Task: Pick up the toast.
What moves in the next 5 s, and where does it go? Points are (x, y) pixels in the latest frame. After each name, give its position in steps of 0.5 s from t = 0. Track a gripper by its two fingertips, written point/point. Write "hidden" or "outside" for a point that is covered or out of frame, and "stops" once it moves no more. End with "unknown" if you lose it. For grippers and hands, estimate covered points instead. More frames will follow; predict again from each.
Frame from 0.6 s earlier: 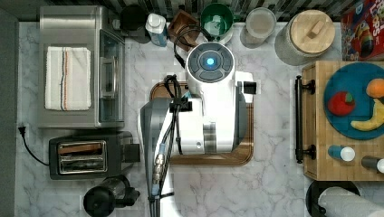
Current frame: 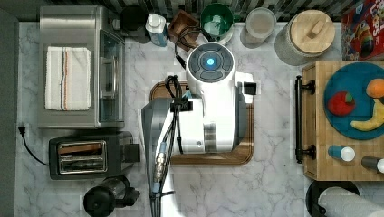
gripper: (214, 108)/(210, 103) (211, 108)/(207, 104) (202, 111)/(199, 106) (187, 123)/(179, 103) (156, 133)/(145, 105) (131, 145)/(122, 116) (112, 149)/(109, 119) (97, 165)/(94, 136) (80, 164)/(79, 134) (77, 154)/(77, 126) (79, 151)/(80, 141)

